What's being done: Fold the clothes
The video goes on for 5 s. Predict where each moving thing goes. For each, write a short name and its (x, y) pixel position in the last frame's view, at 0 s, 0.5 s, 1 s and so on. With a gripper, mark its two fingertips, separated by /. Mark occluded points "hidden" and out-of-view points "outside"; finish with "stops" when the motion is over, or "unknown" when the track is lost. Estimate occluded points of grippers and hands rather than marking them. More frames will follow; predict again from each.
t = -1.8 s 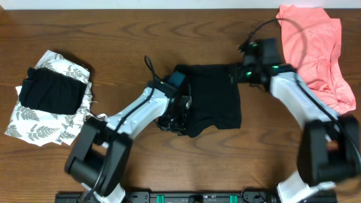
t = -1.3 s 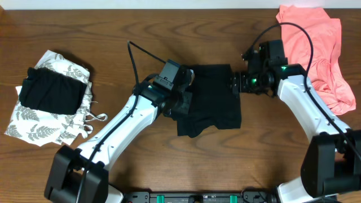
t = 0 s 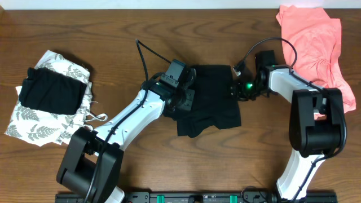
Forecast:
black garment: (206, 98) (231, 97) (229, 92) (236, 94) (242, 96) (241, 95) (230, 95) (224, 95) (234, 95) (241, 95) (241, 95)
robot's left gripper: (188, 98)/(191, 99) (188, 98)/(191, 99) (184, 95)/(186, 96) (207, 88)/(209, 89) (222, 90)/(225, 90) (230, 99)/(231, 99) (226, 103)/(227, 103) (199, 93)/(200, 93) (195, 93)/(196, 93) (195, 93)/(196, 93) (194, 94)/(200, 95)
robot's right gripper: (225, 96)/(226, 97) (258, 90)/(258, 90) (242, 81)/(242, 81) (270, 85)/(270, 85) (268, 94)/(268, 94) (256, 84)/(256, 84) (228, 83)/(228, 83) (223, 85)/(223, 85) (257, 83)/(257, 82) (262, 89)/(286, 91) (247, 90)/(262, 90)

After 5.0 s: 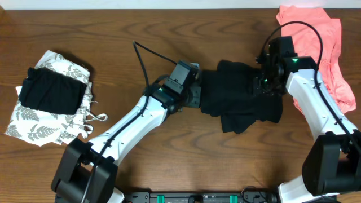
black garment: (241, 95) (241, 95) (241, 95) (241, 95) (242, 95) (246, 97) (244, 93) (244, 90) (251, 90) (259, 91) (255, 94)
robot's left gripper: (194, 94)/(200, 95) (185, 94)/(193, 95) (168, 95)/(176, 95) (156, 90)/(164, 90) (156, 91)/(164, 91) (156, 92)/(163, 91) (156, 92)/(163, 92) (159, 91)/(167, 90) (177, 89)/(184, 90) stops
robot's right gripper: (247, 90)/(262, 90) (223, 94)/(244, 86) (208, 97)/(227, 87) (201, 99)/(220, 86) (207, 95)/(212, 91) (208, 87)/(208, 87) (210, 66)/(210, 66) (266, 62)/(266, 62) (297, 58)/(297, 58) (326, 49)/(326, 49) (278, 60)/(278, 60)

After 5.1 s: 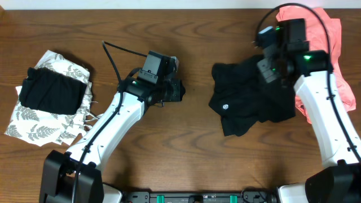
black garment: (254, 94) (249, 96) (249, 96) (250, 96) (252, 95) (253, 95) (253, 95) (257, 93) (260, 95) (262, 98) (261, 100)
robot's left gripper: (177, 89)/(185, 90) (177, 89)/(185, 89) (177, 89)/(185, 89) (192, 89)/(200, 91) (231, 98)/(238, 101) (228, 105)/(235, 108) (226, 105)/(233, 108) (212, 95)/(219, 97) (226, 82)/(232, 83) (249, 103)/(255, 103) (248, 105)/(253, 105)
robot's right gripper: (267, 63)/(267, 63) (241, 85)/(246, 81) (235, 76)/(252, 65) (245, 82)/(266, 81) (264, 82)/(285, 89) (274, 86)/(294, 96) (266, 89)/(272, 92) (276, 83)/(276, 83) (268, 77)/(268, 77) (282, 82)/(282, 82) (274, 86)/(274, 86)

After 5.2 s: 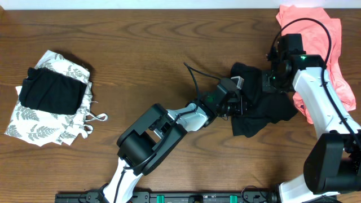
black garment: (261, 100) (245, 100) (227, 100) (208, 106) (219, 105) (231, 105) (231, 105) (226, 105) (213, 105) (197, 106) (185, 111)
robot's left gripper: (249, 104)/(254, 104) (217, 97)/(221, 97) (185, 87)/(190, 86) (146, 73)/(152, 72) (179, 73)/(184, 72) (233, 94)/(237, 93) (229, 99)/(235, 97) (231, 102)/(236, 101) (200, 87)/(206, 86) (159, 83)/(166, 80) (139, 85)/(146, 82)
robot's right gripper: (267, 87)/(267, 87) (252, 86)/(252, 86) (233, 86)/(233, 86) (212, 93)/(212, 93) (244, 82)/(244, 82) (247, 83)/(248, 83) (248, 84)/(248, 84) (235, 85)/(235, 85) (229, 85)/(229, 85) (194, 92)/(194, 91) (200, 89)/(207, 84)

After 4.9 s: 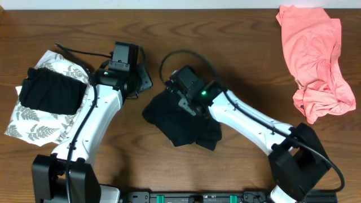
black garment: (185, 112) (187, 107) (187, 107) (191, 104) (208, 92) (208, 92) (210, 92) (220, 94) stops
robot's left gripper: (139, 83)/(146, 81) (144, 86)/(156, 84) (157, 88)/(160, 88) (177, 95)/(177, 95) (178, 100)/(178, 100) (169, 87)/(172, 88) (155, 79)/(161, 80) (155, 79)/(161, 80) (172, 70)/(179, 72) (203, 82)/(208, 85) (187, 95)/(188, 95)
robot's right gripper: (191, 97)/(197, 90) (231, 77)/(247, 72) (204, 94)/(209, 91) (210, 99)/(212, 98) (227, 80)/(234, 77) (196, 82)/(205, 78) (196, 111)/(202, 108) (231, 107)/(234, 105) (216, 75)/(231, 72) (239, 63)/(257, 63) (240, 68)/(256, 67)

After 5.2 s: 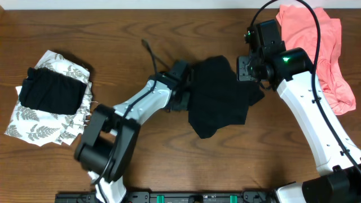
black garment: (218, 96) (218, 96) (213, 96) (194, 95) (191, 99) (187, 102) (184, 101) (183, 101) (181, 102) (187, 103) (217, 100)
robot's left gripper: (178, 106)/(179, 106) (199, 84)/(202, 85) (187, 79)/(188, 79) (157, 103)/(157, 103) (162, 100)/(163, 100) (173, 88)/(174, 88) (172, 93)/(173, 93) stops
robot's right gripper: (240, 69)/(257, 69) (238, 80)/(260, 79) (237, 80)/(258, 80) (236, 81)/(260, 81) (223, 93)/(246, 94) (209, 103)/(227, 108) (202, 97)/(220, 105) (202, 106)/(220, 116) (193, 98)/(212, 106) (207, 106)/(207, 106) (254, 87)/(255, 87)

